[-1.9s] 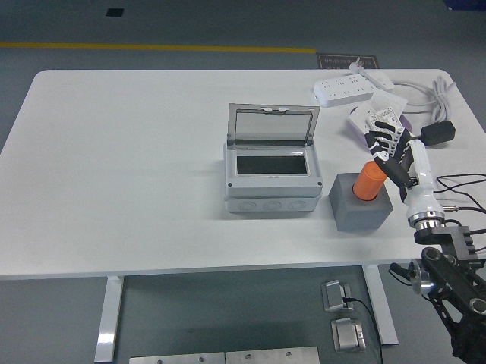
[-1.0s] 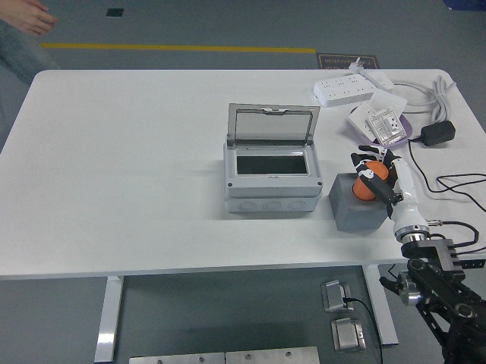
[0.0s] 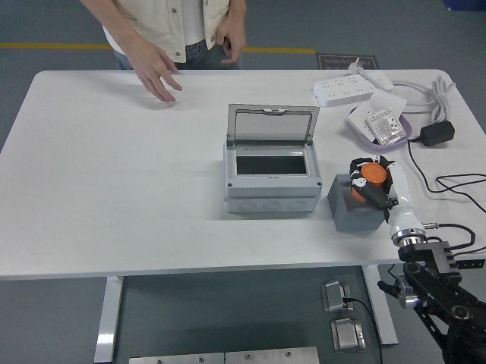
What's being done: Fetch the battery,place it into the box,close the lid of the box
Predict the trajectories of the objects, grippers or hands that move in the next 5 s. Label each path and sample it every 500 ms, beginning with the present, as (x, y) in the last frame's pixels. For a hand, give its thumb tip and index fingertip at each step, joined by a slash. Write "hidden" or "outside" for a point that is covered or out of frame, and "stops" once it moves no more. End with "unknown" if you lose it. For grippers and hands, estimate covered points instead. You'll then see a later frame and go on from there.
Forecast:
orange cylindrical battery: (368, 182) (369, 181) (370, 177) (366, 157) (342, 145) (305, 145) (280, 145) (276, 147) (277, 146) (278, 148) (280, 155)
black and white robot hand: (354, 177)/(354, 161) (353, 175)/(354, 159) (353, 165)/(353, 151) (345, 148)/(344, 133) (319, 146)/(315, 131) (283, 153)/(278, 140) (260, 156)/(254, 143) (255, 157)/(250, 145) (255, 157)/(250, 146) (247, 151)/(251, 147) (245, 154)/(249, 145)
human hand on the left: (178, 73)/(181, 89) (194, 83)/(186, 103) (221, 119)/(212, 138) (232, 135)/(223, 153) stops
human hand on the right: (219, 42)/(223, 62) (289, 78)/(286, 91) (299, 118)/(307, 131) (303, 135)/(316, 147) stops

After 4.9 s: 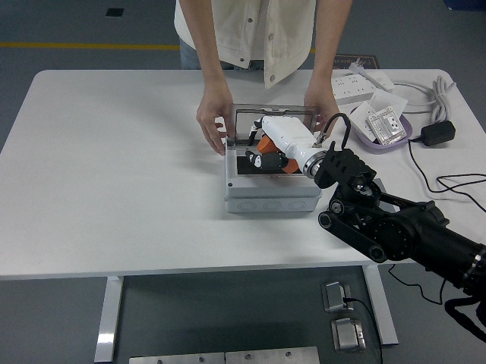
orange cylindrical battery: (278, 154) (286, 160) (294, 164) (297, 164) (274, 164) (256, 163) (266, 164) (284, 171) stops
transparent box lid: (273, 125) (273, 125) (273, 125) (273, 124) (273, 125) (273, 125) (273, 125) (273, 125) (273, 126) (273, 135) (273, 137)
black and white robot hand: (246, 152)/(250, 145) (241, 158)/(247, 147) (235, 158)/(246, 144) (232, 137)/(248, 123) (240, 122)/(257, 110) (253, 97)/(272, 88) (257, 99)/(274, 87) (257, 98)/(275, 88) (252, 117)/(270, 106) (256, 133)/(273, 120) (258, 142)/(275, 128)
human hand on the right: (306, 133)/(317, 146) (306, 133)/(317, 146) (308, 130)/(319, 145) (322, 123)/(331, 146) (315, 147)/(330, 159) (306, 156)/(327, 167) (311, 161)/(324, 173) (318, 132)/(317, 149) (309, 133)/(317, 148) (307, 133)/(317, 148) (307, 128)/(318, 147)

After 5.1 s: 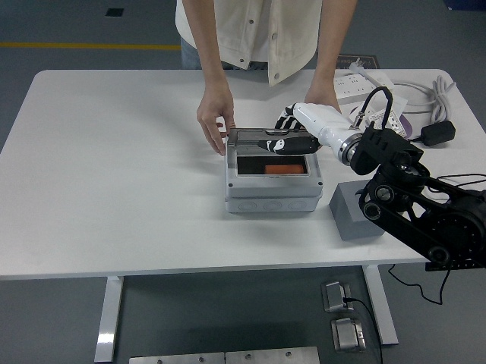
transparent box lid: (273, 137) (273, 142) (274, 153) (275, 160) stops
black and white robot hand: (258, 144)/(276, 129) (258, 152)/(275, 135) (264, 160)/(276, 144) (272, 157)/(282, 143) (300, 120)/(310, 112) (374, 77)/(352, 71) (436, 57)/(424, 66) (425, 68)/(418, 77) (412, 91)/(401, 82) (395, 108)/(381, 92) (386, 83)/(395, 68)
human hand on the left: (232, 134)/(224, 153) (234, 136)/(224, 153) (235, 138)/(224, 153) (232, 134)/(221, 151) (199, 102)/(187, 123) (77, 27)/(68, 35) outside outside outside outside outside
human hand on the right: (307, 127)/(318, 146) (307, 127)/(319, 144) (306, 128)/(320, 143) (305, 128)/(319, 146) (277, 117)/(287, 139) (147, 73)/(131, 78) outside outside outside outside outside

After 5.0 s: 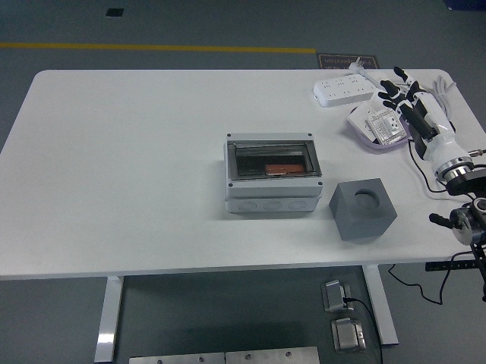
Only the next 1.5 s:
black and white robot hand: (386, 83)/(395, 68) (407, 74)/(399, 66) (420, 68)/(404, 67) (428, 62)/(408, 65)

